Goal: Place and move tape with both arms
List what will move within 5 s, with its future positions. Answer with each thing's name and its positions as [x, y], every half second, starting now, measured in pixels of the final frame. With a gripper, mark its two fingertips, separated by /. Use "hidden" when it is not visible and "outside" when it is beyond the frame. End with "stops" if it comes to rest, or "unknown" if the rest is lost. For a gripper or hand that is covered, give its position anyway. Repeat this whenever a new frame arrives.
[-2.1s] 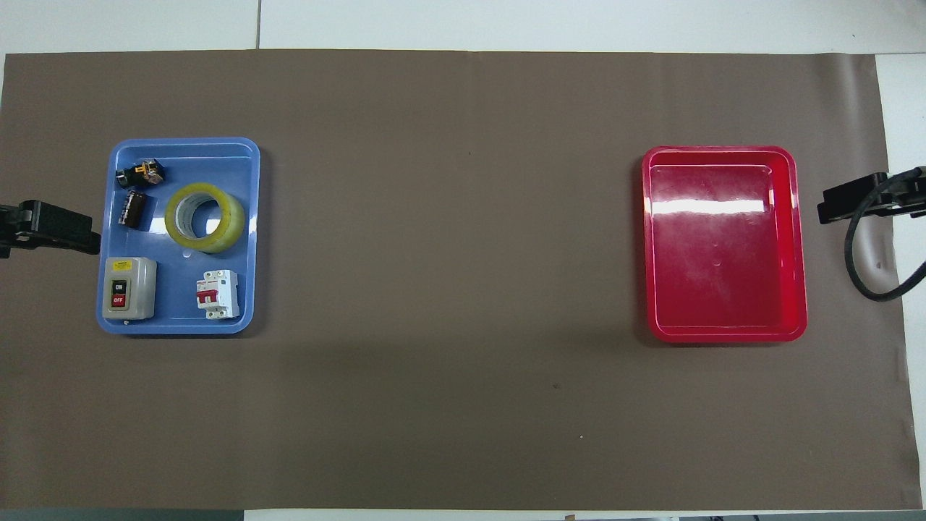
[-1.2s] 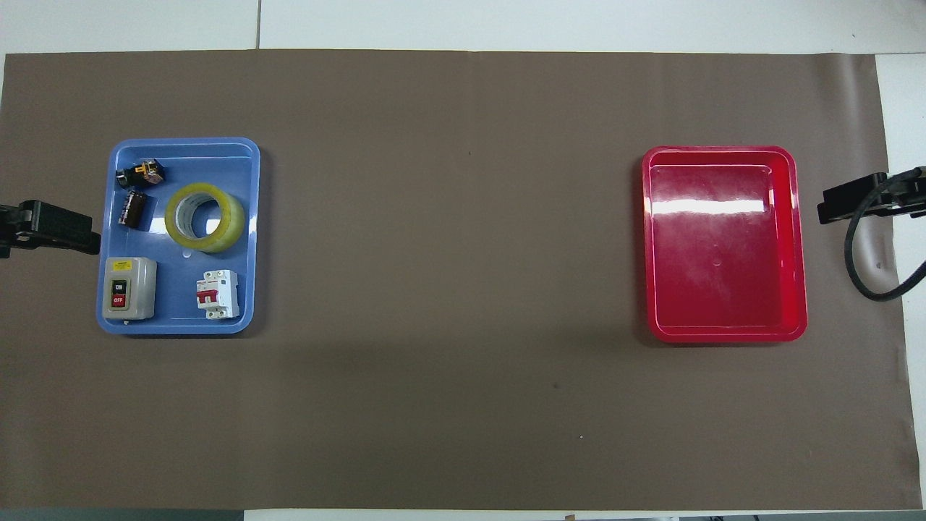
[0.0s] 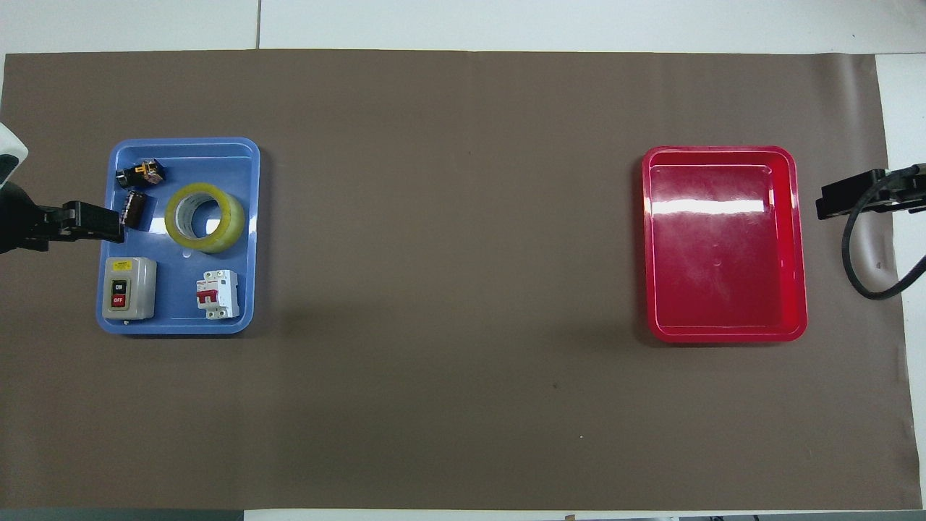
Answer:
yellow tape roll: [204, 217] [204, 217] [204, 217] [204, 217] [204, 211] [250, 197] [375, 204] [480, 242] stops
robot's left gripper: [114, 233]/[41, 241] [162, 218]/[106, 229] [182, 215]/[137, 226] [185, 217]/[158, 224] [184, 219]/[173, 222] [191, 189]/[179, 193] [364, 206]/[352, 211] [460, 246]/[449, 251] [459, 242]/[442, 250] [375, 187]/[321, 218] [159, 207]/[86, 226]
robot's right gripper: [911, 201]/[825, 208] [912, 202]/[826, 208] [912, 202]/[826, 208] [912, 202]/[826, 208] [912, 202]/[826, 208] [913, 202]/[826, 208] [917, 202]/[830, 208] [921, 203]/[835, 208] [916, 205]/[830, 210] [891, 210]/[807, 216] [801, 210]/[724, 218]

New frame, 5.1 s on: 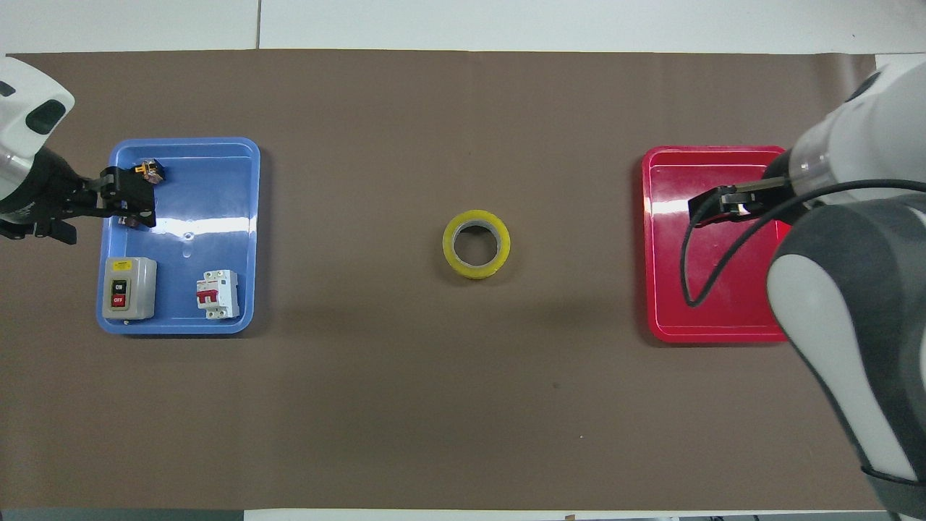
yellow tape roll: [476, 243] [476, 243] [476, 243] [477, 244] [507, 235] [587, 217] [715, 213] [736, 241] [727, 245] stops
robot's left gripper: [146, 218]/[72, 235] [136, 252]/[60, 258] [98, 246]/[20, 249] [106, 240]/[33, 245] [108, 240]/[32, 243] [111, 241]/[35, 244] [119, 242]/[43, 243] [115, 242]/[39, 243] [113, 241]/[36, 242] [108, 241]/[31, 243] [104, 241]/[27, 243]
robot's right gripper: [771, 210]/[698, 218] [612, 219]/[553, 226] [543, 233]/[491, 241] [536, 236]/[490, 245] [525, 241]/[512, 243] [624, 209]/[612, 212] [753, 201]/[741, 206] [764, 230]/[753, 234] [755, 231]/[744, 235] [753, 224]/[727, 234] [822, 184]/[759, 190]

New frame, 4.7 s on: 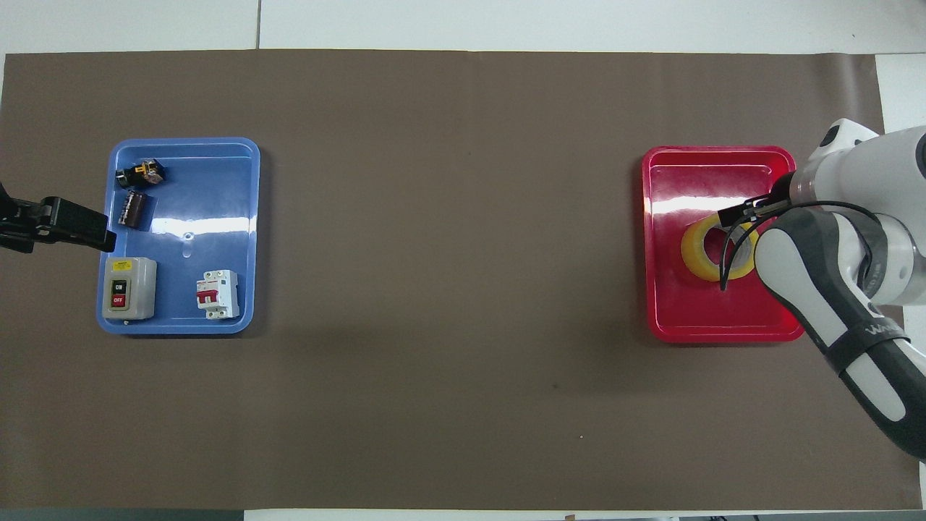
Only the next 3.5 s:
robot's right gripper: [775, 200]/[727, 214] [851, 187]/[779, 186] outside/[857, 226] [905, 236]/[817, 230] [907, 239]/[818, 233] [909, 241]/[821, 235] [911, 234]/[824, 228] [912, 230]/[825, 230]

